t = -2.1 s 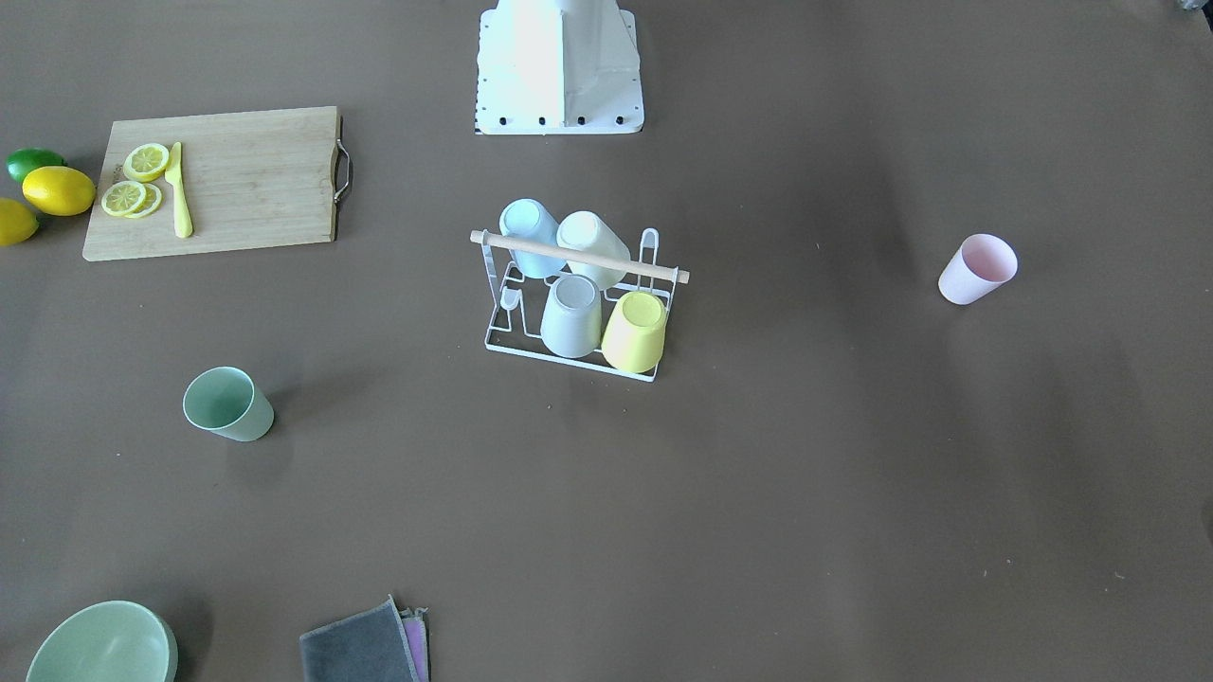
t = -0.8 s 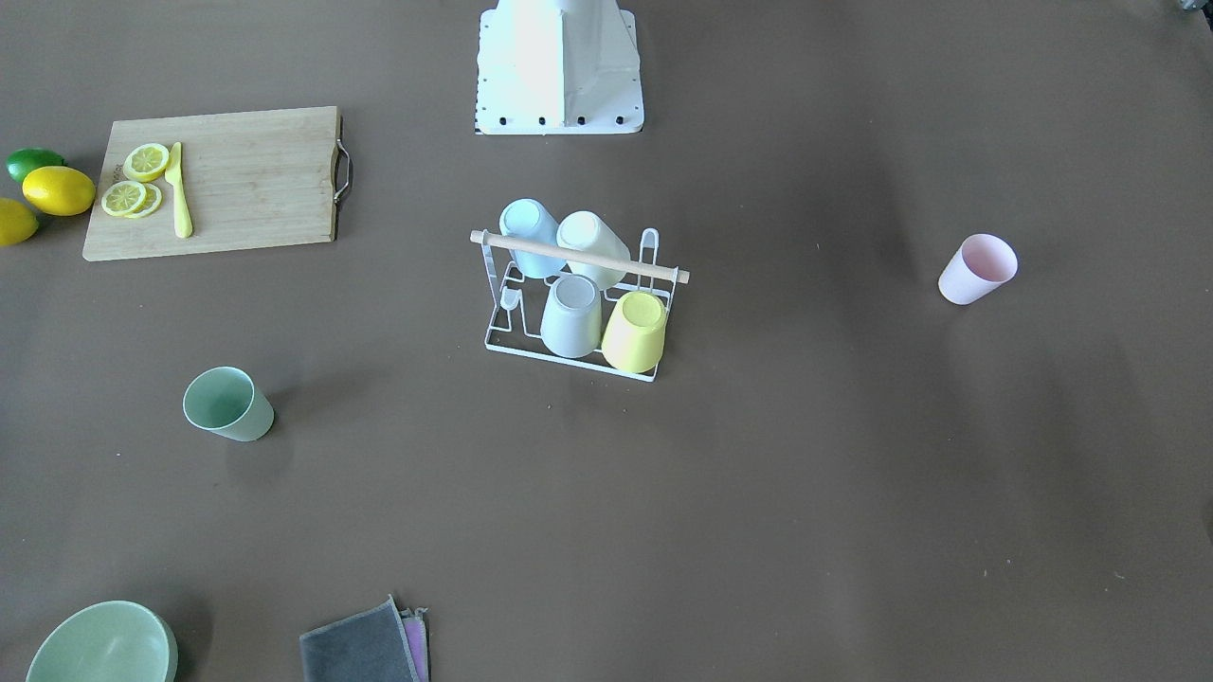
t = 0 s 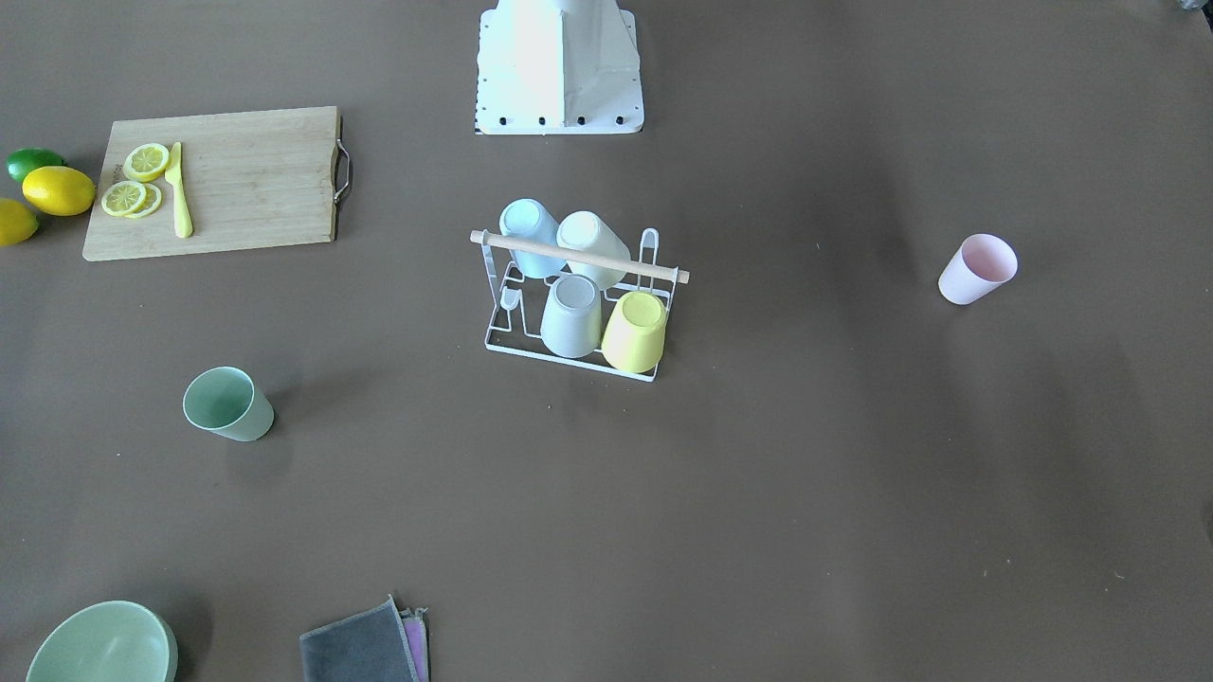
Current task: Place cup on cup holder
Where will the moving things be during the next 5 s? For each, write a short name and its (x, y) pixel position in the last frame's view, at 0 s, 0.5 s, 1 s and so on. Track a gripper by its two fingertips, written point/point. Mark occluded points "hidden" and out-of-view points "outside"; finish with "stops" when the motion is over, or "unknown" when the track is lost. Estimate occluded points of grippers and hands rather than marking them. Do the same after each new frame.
robot's left gripper: outside outside outside outside outside outside outside outside outside/(1196, 266) (1173, 306)/(1090, 293) (1103, 316)/(1022, 299)
robot's right gripper: outside outside outside outside outside outside (50, 291)/outside (166, 286)/(82, 304) (199, 350)/(114, 374) (224, 431)/(133, 463) (261, 473)/(175, 513)

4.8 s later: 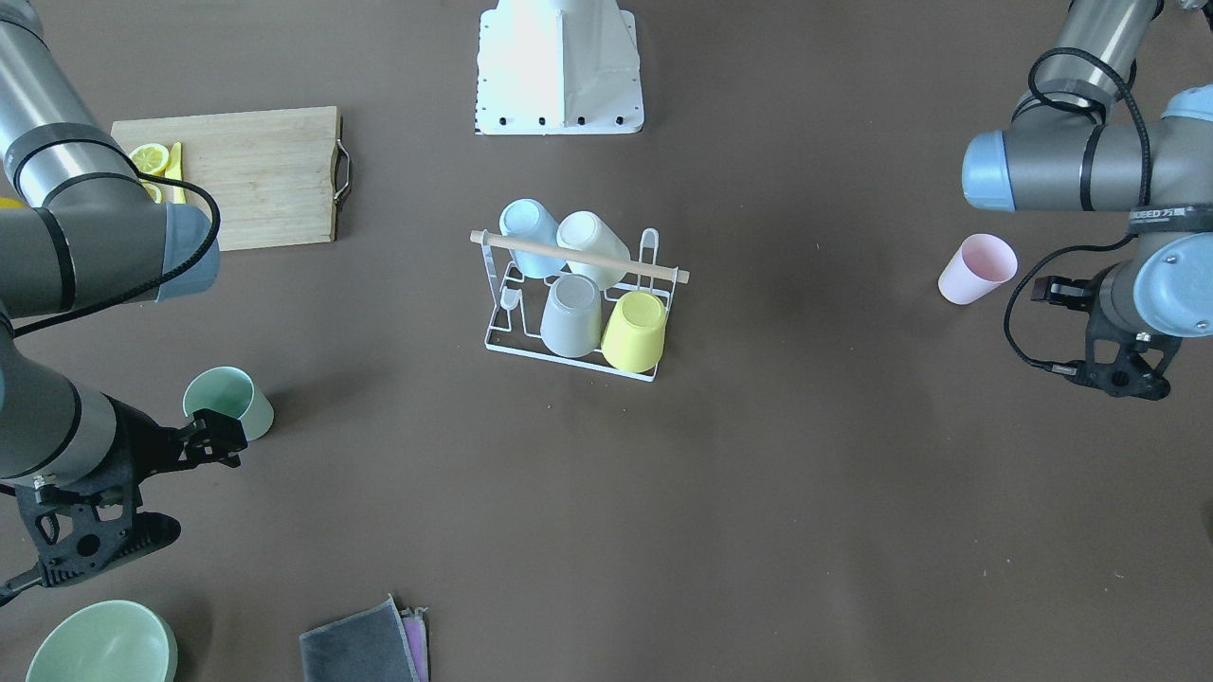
mint green cup: (229, 404) (229, 404) (229, 404) hidden hidden hidden hidden hidden hidden (231, 457) (256, 486)
robot's left gripper: (1139, 310)/(1056, 295) (1045, 312)/(969, 296) (971, 301)/(903, 283) (973, 305)/(911, 275) (975, 303)/(915, 271) (982, 302)/(925, 268) (1001, 300)/(944, 265) (1009, 292)/(952, 258) (1011, 286)/(955, 251) (1017, 279)/(962, 245) (1025, 272)/(971, 238)
robot's right gripper: (234, 459)/(143, 496) (286, 478)/(205, 518) (289, 472)/(211, 509) (288, 458)/(212, 492) (277, 437)/(203, 470) (286, 414)/(215, 446) (283, 405)/(213, 436) (276, 406)/(212, 434) (263, 407)/(212, 429) (280, 436)/(226, 464) (289, 497)/(229, 538)

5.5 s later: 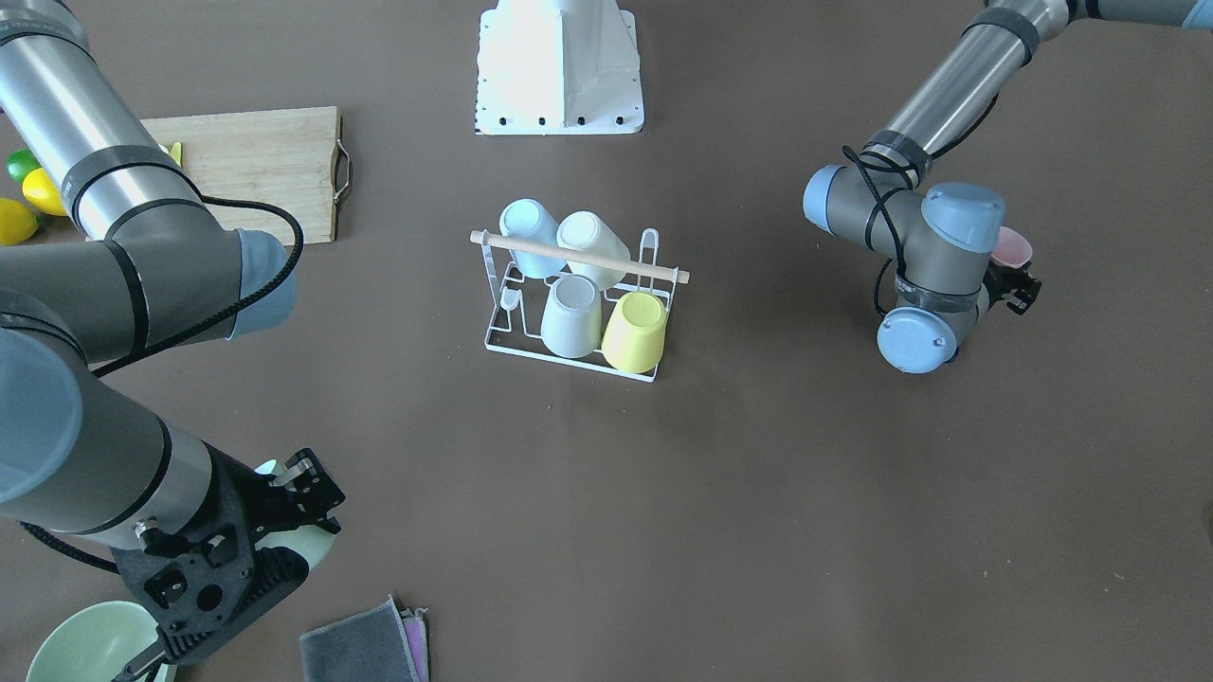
mint green cup: (284, 521) (344, 474) (404, 427) (457, 382) (488, 342) (519, 302) (525, 287) (520, 282) (514, 277) (512, 297) (510, 314)
pink cup: (995, 260) (944, 258) (892, 255) (842, 246) (797, 209) (751, 173) (721, 177) (697, 200) (673, 223) stops
robot's left gripper: (1024, 264)/(980, 237) (1016, 265)/(974, 240) (936, 273)/(895, 246) (850, 272)/(816, 234) (806, 240)/(775, 199) (747, 203)/(711, 163) (727, 222)/(682, 186) (692, 258)/(647, 223) (680, 264)/(635, 228) stops
robot's right gripper: (331, 528)/(270, 575) (405, 530)/(347, 580) (452, 464)/(405, 520) (512, 350)/(481, 411) (549, 298)/(524, 358) (558, 274)/(536, 333) (563, 269)/(541, 326) (556, 270)/(535, 326) (543, 255)/(524, 311) (529, 253)/(498, 332) (480, 345)/(426, 428)

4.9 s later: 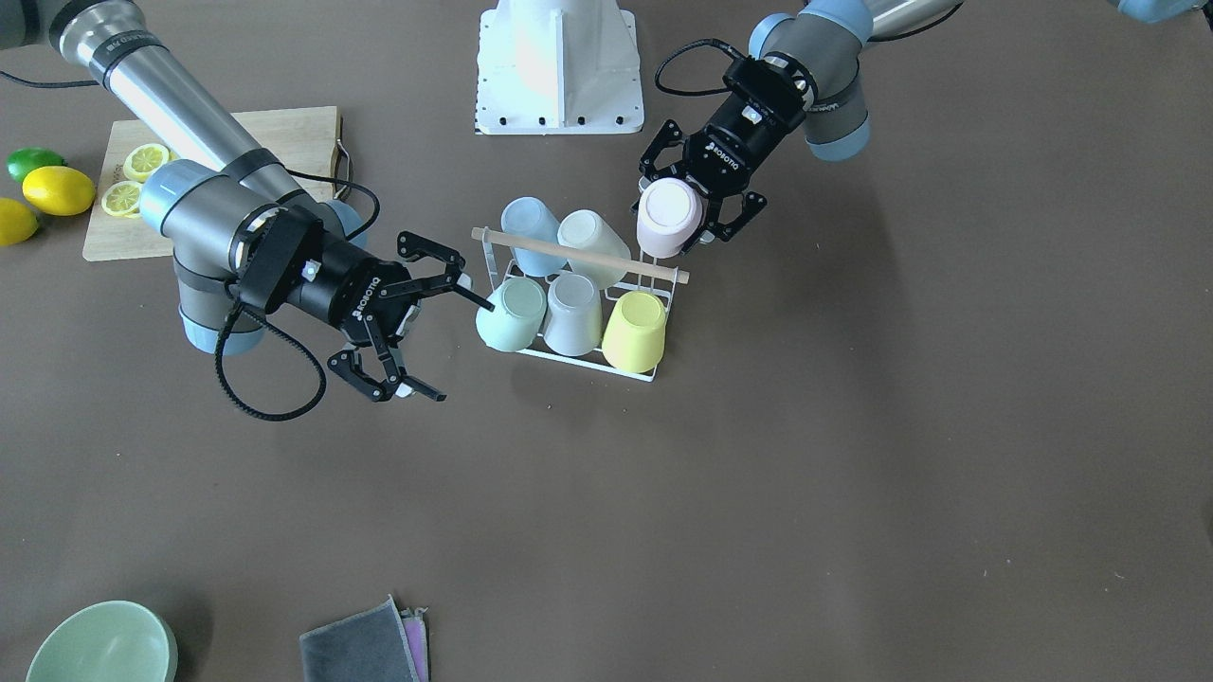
pink cup: (669, 218) (664, 222) (660, 226) (656, 231) (655, 240) (654, 249) stops
robot's left gripper: (677, 256)/(633, 220) (673, 265)/(630, 231) (664, 264)/(622, 229) (670, 265)/(620, 225) (681, 266)/(626, 220) (737, 250)/(689, 206) (857, 241)/(803, 202) (1063, 263)/(992, 247) (1172, 258)/(1103, 262) (1199, 245)/(1135, 255) outside/(1153, 252)
robot's right gripper: (494, 317)/(447, 400) (390, 455)/(307, 530) (279, 466)/(177, 509) (203, 392)/(99, 412) (70, 359)/outside outside outside outside outside outside outside

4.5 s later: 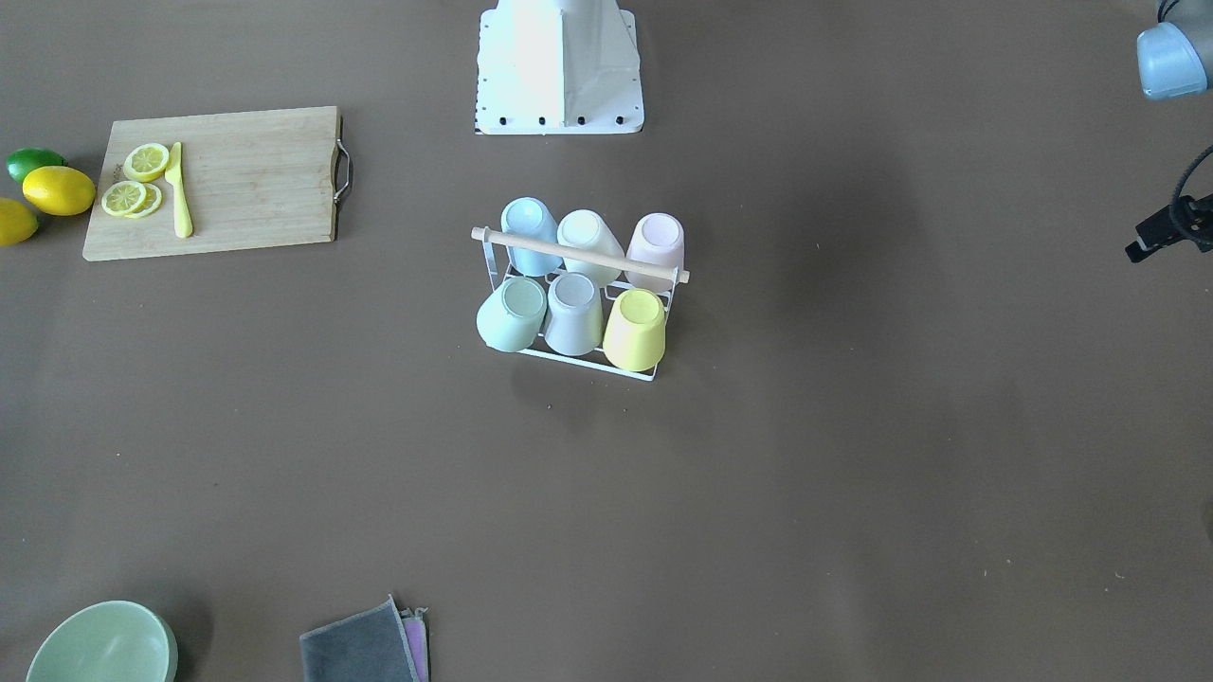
robot's left gripper: (1197, 246)/(1134, 255) outside/(1152, 252) stops

